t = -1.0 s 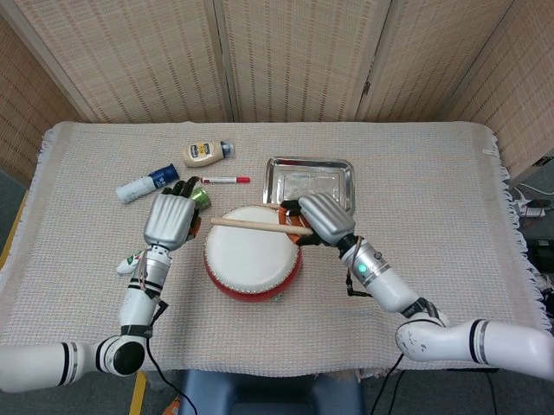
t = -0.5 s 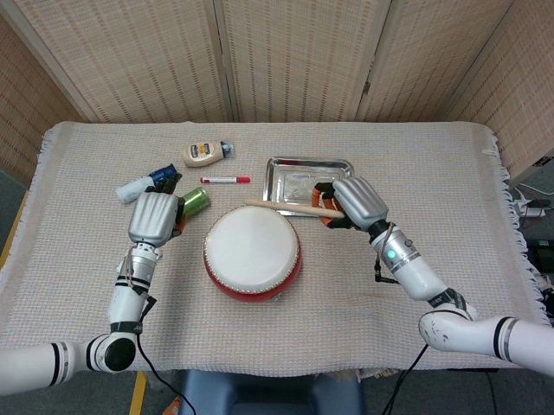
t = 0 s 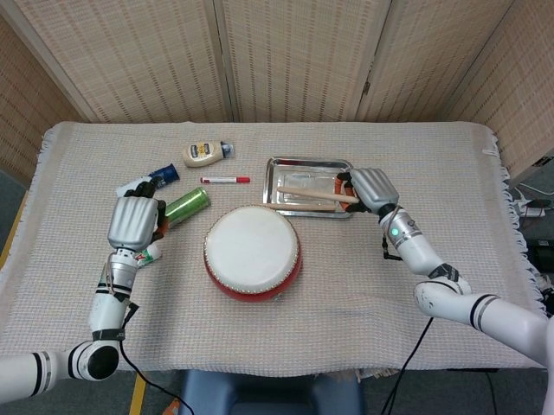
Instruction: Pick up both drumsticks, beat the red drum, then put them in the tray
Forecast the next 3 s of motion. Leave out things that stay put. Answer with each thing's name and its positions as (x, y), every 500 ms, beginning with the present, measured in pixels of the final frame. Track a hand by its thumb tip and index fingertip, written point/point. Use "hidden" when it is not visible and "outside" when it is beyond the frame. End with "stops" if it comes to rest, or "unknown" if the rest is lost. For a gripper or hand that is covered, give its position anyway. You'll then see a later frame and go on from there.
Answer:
left robot hand: (166, 220)/(159, 177) (162, 221)/(155, 178) (160, 222)/(152, 180) (161, 224)/(152, 182) (160, 224)/(151, 182) (148, 226)/(139, 183) (117, 238)/(107, 196)
right robot hand: (342, 203)/(338, 182) (340, 206)/(338, 187) (337, 206)/(333, 183) (342, 201)/(336, 169) (345, 208)/(338, 161) (361, 208)/(351, 161) (428, 223)/(419, 184)

